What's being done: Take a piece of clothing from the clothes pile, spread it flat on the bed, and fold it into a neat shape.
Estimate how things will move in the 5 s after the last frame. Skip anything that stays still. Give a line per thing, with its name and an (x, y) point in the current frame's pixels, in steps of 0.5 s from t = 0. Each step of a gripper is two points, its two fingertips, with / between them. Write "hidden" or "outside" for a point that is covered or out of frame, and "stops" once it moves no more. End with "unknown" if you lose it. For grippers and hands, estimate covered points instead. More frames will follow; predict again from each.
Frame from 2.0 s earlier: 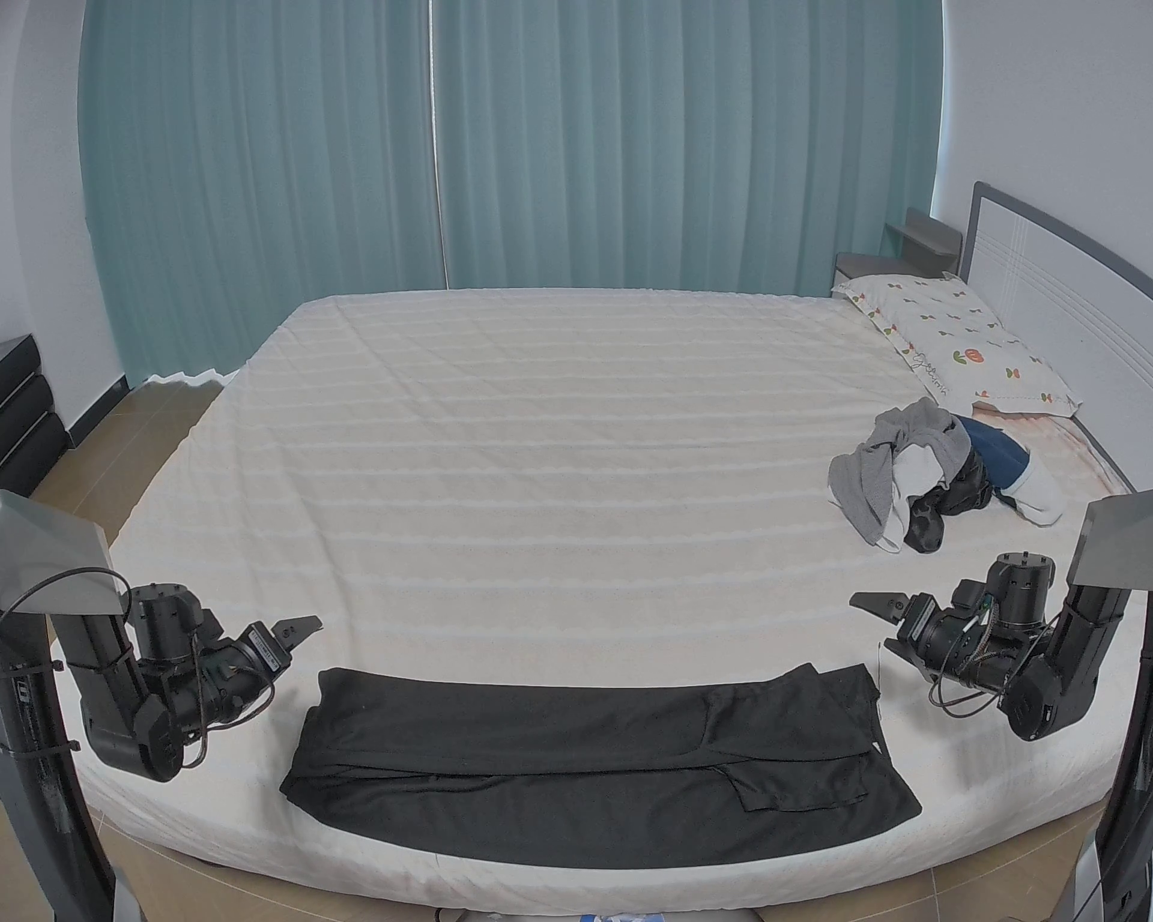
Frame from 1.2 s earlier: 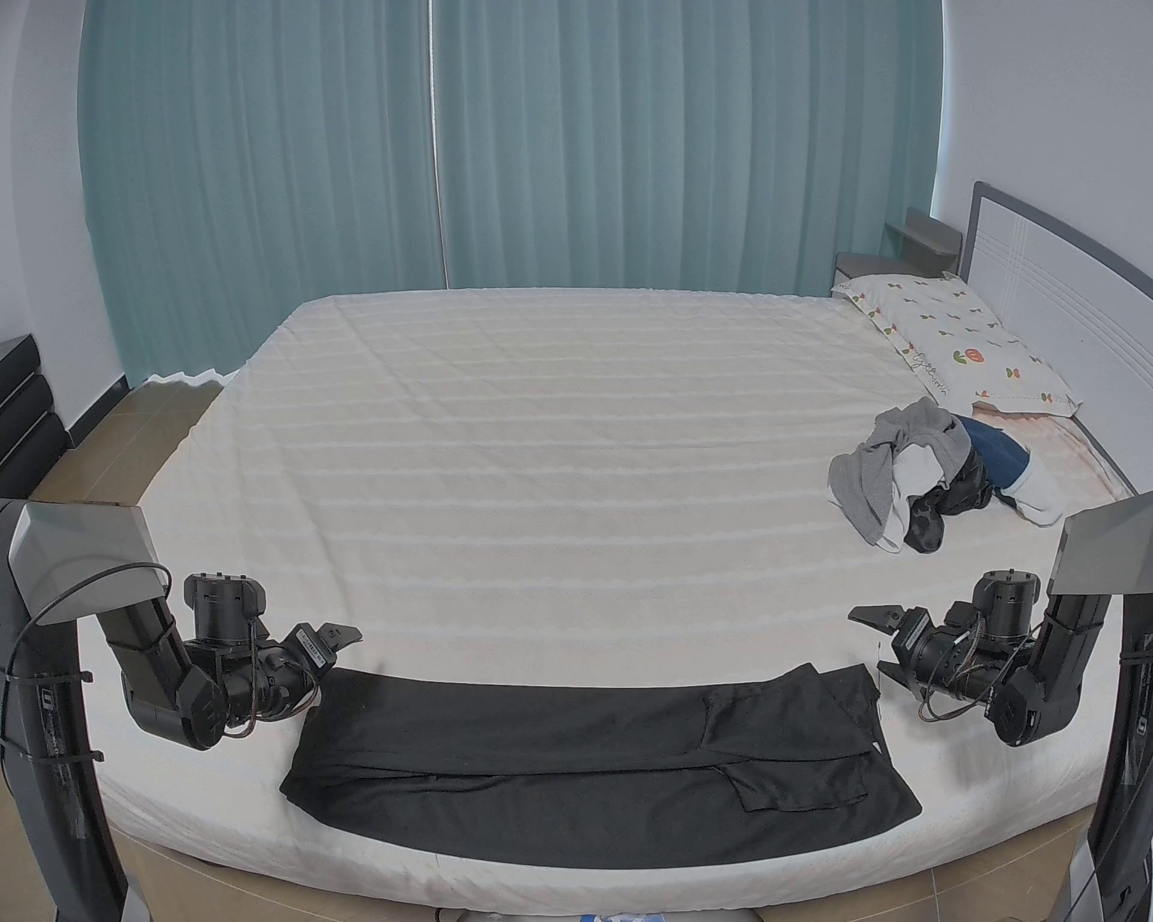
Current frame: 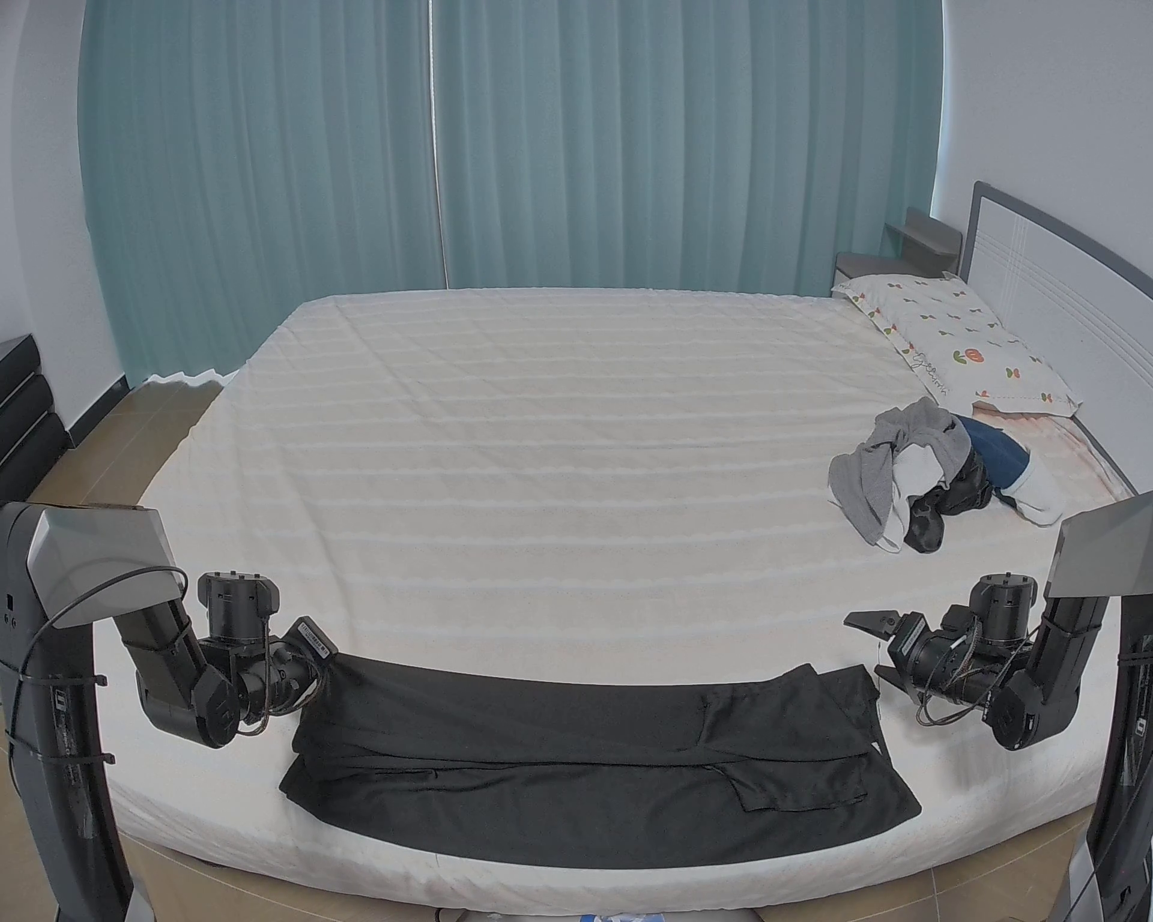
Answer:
robot's left gripper: (325, 652)/(327, 649) (325, 650)/(328, 647) (326, 652)/(329, 649) (326, 652)/(329, 649) (326, 653)/(329, 650) (326, 659)/(328, 657) (307, 681)/(350, 634) (305, 675)/(347, 622) stops
robot's right gripper: (851, 612)/(879, 661) (849, 641)/(886, 679) (837, 665)/(879, 700) (830, 664)/(862, 688) (860, 646)/(862, 648) (857, 647)/(859, 649) (844, 605)/(877, 641) (822, 610)/(859, 645) (802, 648)/(842, 678) (831, 685)/(833, 687) (846, 692)/(848, 693)

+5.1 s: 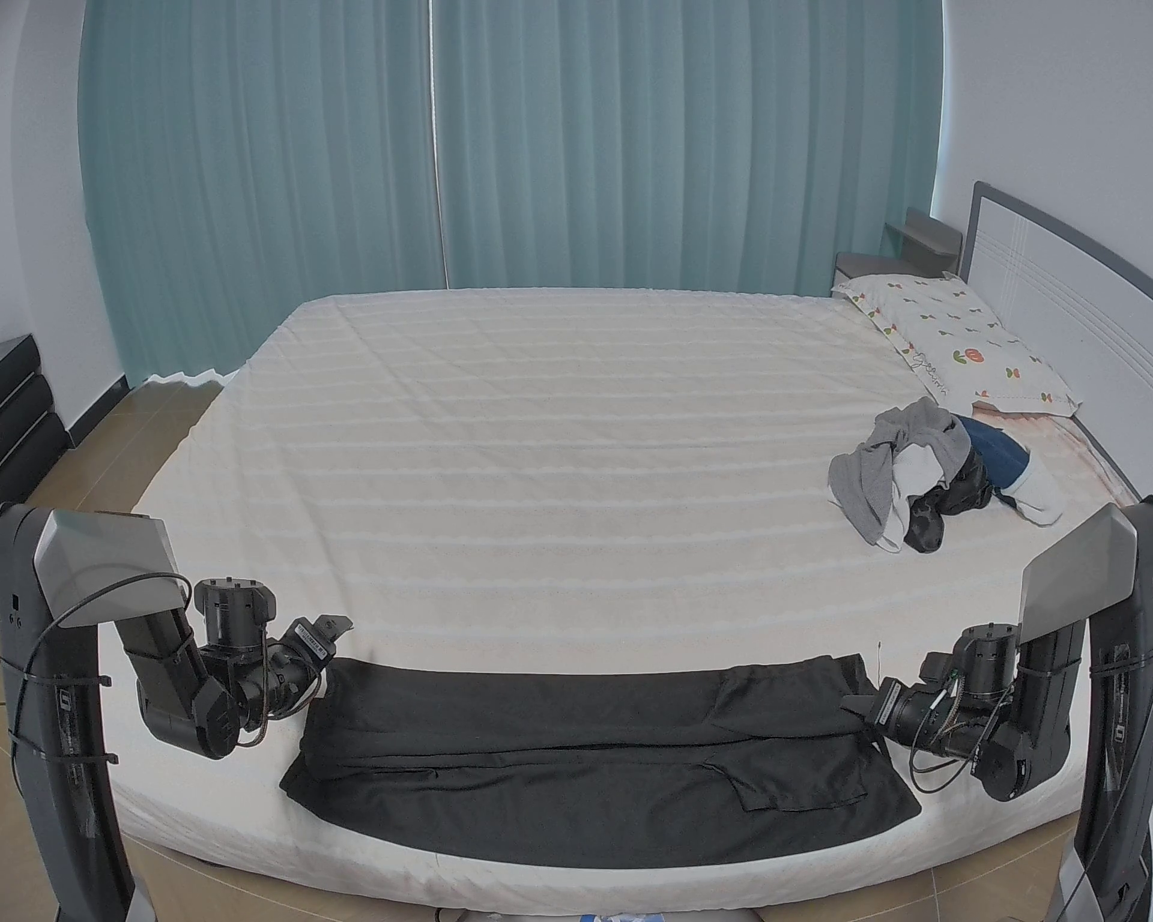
black trousers: (603, 762) (603, 762) (603, 762) (603, 739) stops
robot's left gripper: (305, 675)/(347, 622) (299, 676)/(340, 623) (299, 691)/(344, 643) (292, 716)/(348, 684) (291, 746)/(347, 728) (304, 760)/(307, 759) (289, 765)/(299, 763) (273, 730)/(325, 690) (309, 676)/(358, 630) (335, 673)/(365, 646) (333, 660)/(336, 657)
robot's right gripper: (847, 694)/(849, 696) (831, 676)/(869, 703) (860, 612)/(879, 664) (857, 612)/(877, 663) (855, 615)/(875, 665) (854, 616)/(875, 667) (854, 618)/(875, 668) stops

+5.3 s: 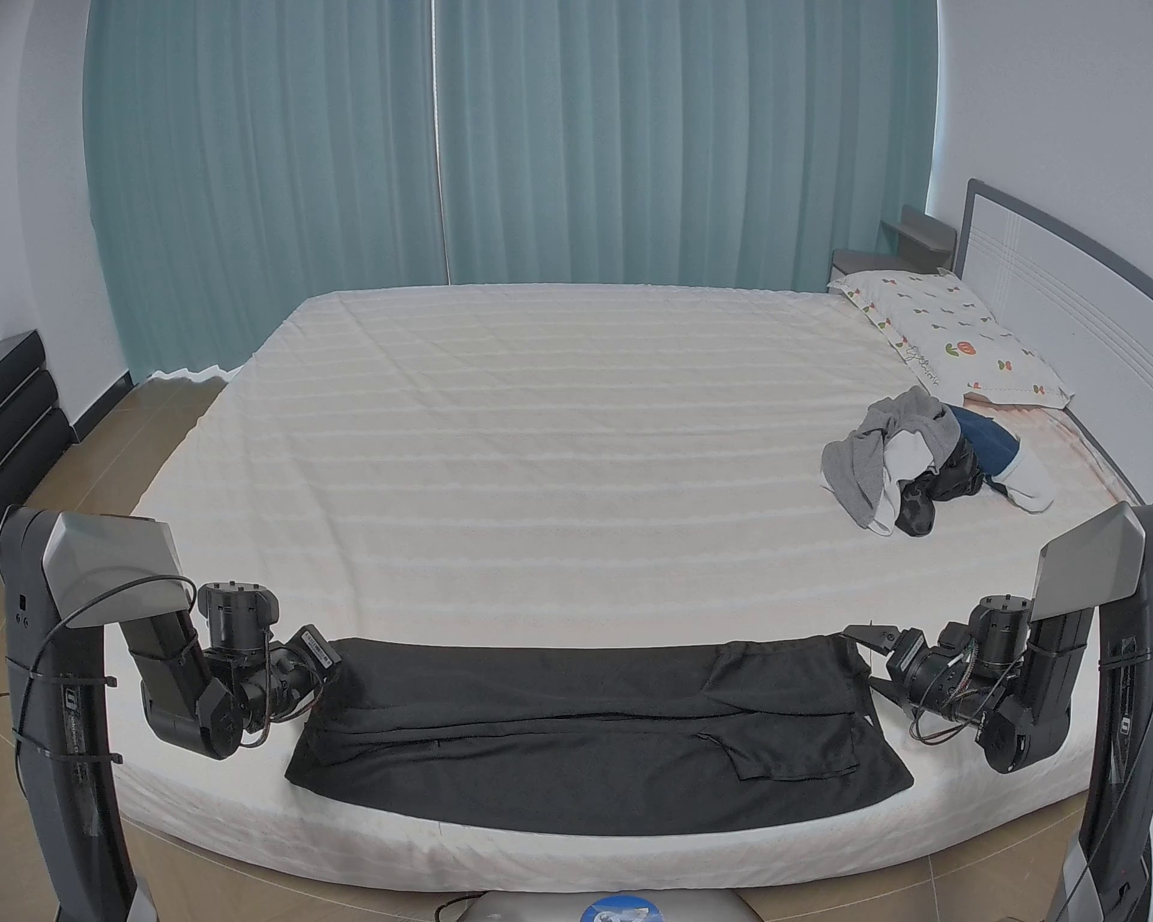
robot's left gripper: (327, 655)/(330, 652) (321, 656)/(340, 634) (333, 660)/(380, 613) (346, 655)/(349, 653) (336, 647)/(339, 645) (312, 663)/(357, 617) stops
robot's right gripper: (849, 624)/(872, 672) (849, 624)/(872, 672) (848, 626)/(872, 673) (847, 627)/(872, 674) (847, 627)/(872, 674) (847, 627)/(872, 674) (822, 646)/(852, 690) (776, 690)/(815, 741) (770, 721)/(813, 772) (765, 731)/(813, 776) (792, 749)/(795, 752)

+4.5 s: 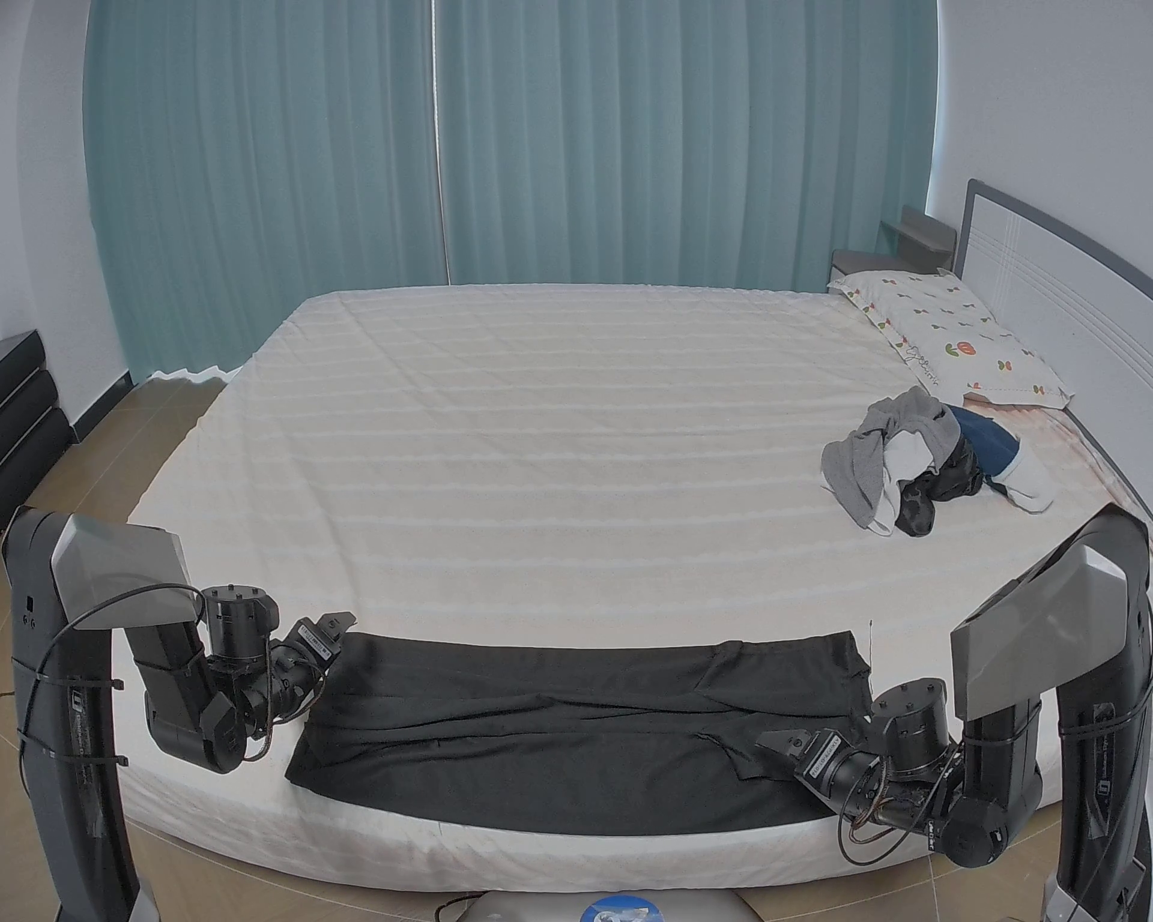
robot's left gripper: (311, 670)/(352, 617) (311, 669)/(351, 617) (311, 669)/(351, 617) (311, 669)/(351, 617) (311, 669)/(351, 616) (311, 669)/(352, 617) (311, 669)/(351, 616) (311, 667)/(351, 614) (307, 659)/(353, 613) (309, 688)/(371, 661) (314, 692)/(383, 678)
robot's right gripper: (765, 730)/(812, 775) (793, 750)/(796, 752) (798, 765)/(801, 767) (788, 785)/(805, 795) (786, 729)/(839, 767) (790, 704)/(838, 746) (789, 694)/(835, 737) (795, 696)/(840, 739) (837, 648)/(862, 706) (836, 660)/(862, 716) (829, 667)/(857, 722)

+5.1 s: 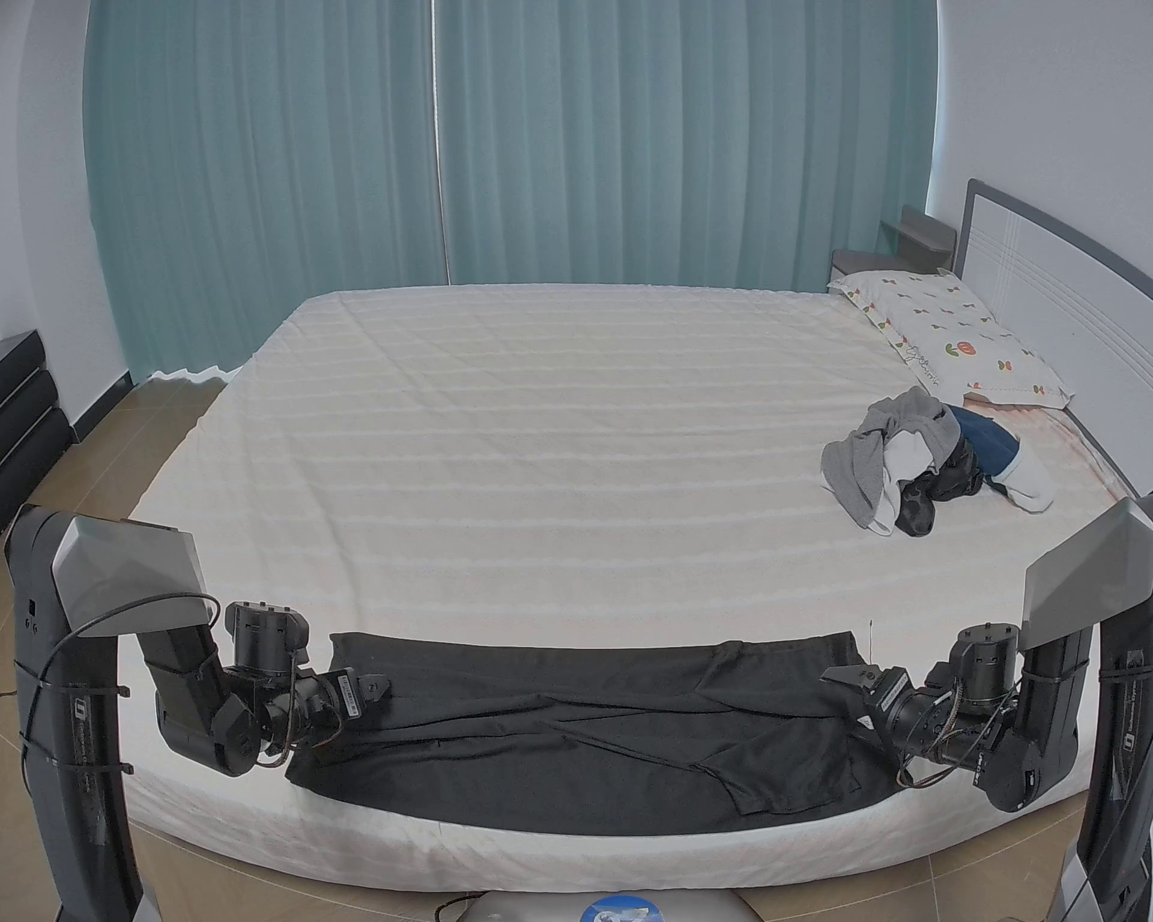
black trousers: (602, 735) (602, 735) (600, 735) (578, 731) (576, 731) (580, 708) (571, 700) (549, 703) (503, 706) (440, 709) (404, 712)
robot's left gripper: (315, 694)/(383, 680) (323, 702)/(387, 690) (341, 686)/(346, 685) (314, 668)/(318, 667) (314, 667)/(319, 665) (323, 648)/(327, 646) (342, 640)/(346, 638) (378, 632)/(383, 630) (423, 631)/(427, 628) (452, 627)/(457, 623) (471, 654)/(479, 649)

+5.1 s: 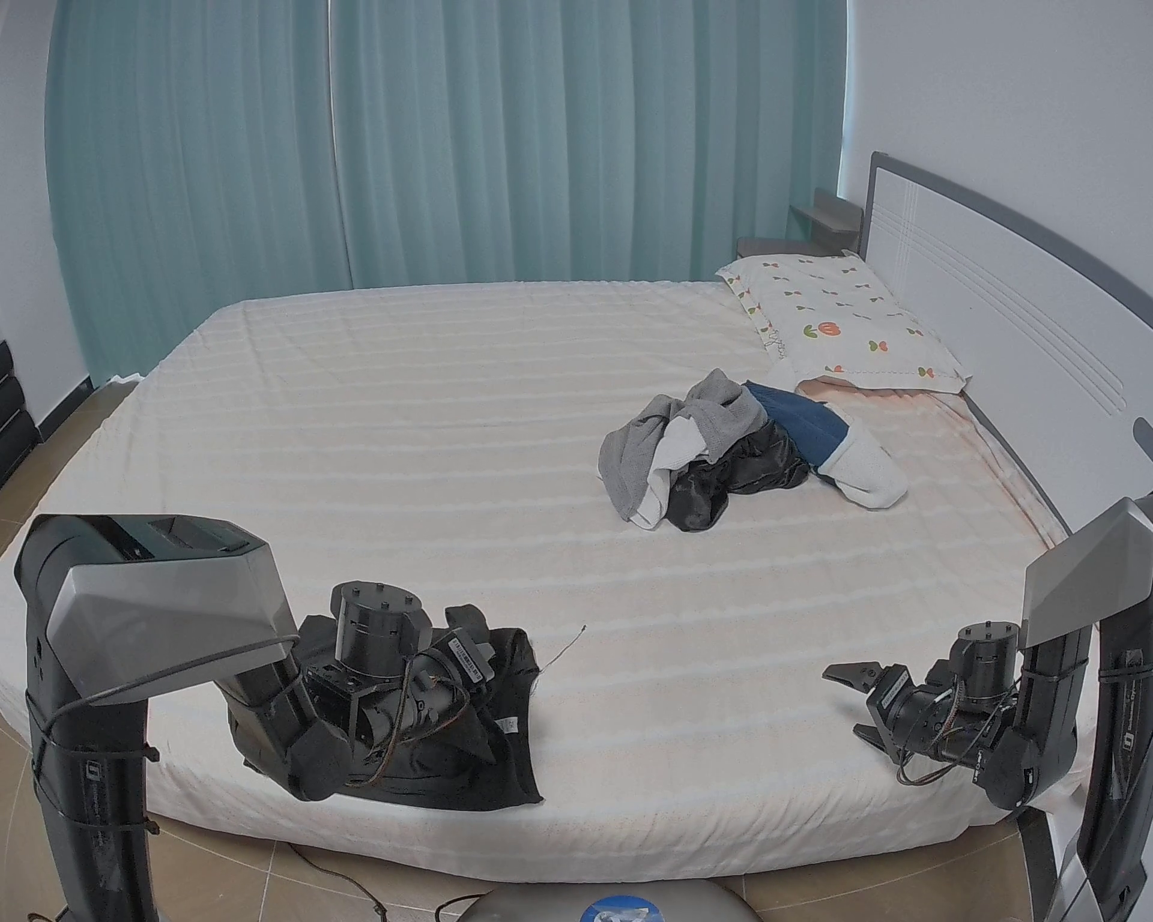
black trousers: (398, 713) (400, 713) (405, 714) (450, 716) (522, 719) (614, 720) (686, 722) (690, 731) stops
robot's left gripper: (468, 663)/(491, 647) (436, 661)/(493, 609) (365, 647)/(411, 587) (351, 651)/(392, 591) (339, 649)/(377, 588) (336, 653)/(372, 592) (338, 660)/(376, 601) stops
robot's right gripper: (830, 665)/(858, 720) (830, 667)/(859, 722) (831, 669)/(859, 724) (832, 668)/(861, 723) (781, 678)/(827, 720) (716, 695)/(791, 706) (707, 700)/(794, 697) (754, 721)/(841, 706) (814, 753)/(892, 740) (855, 723)/(925, 717) (819, 651)/(881, 676)

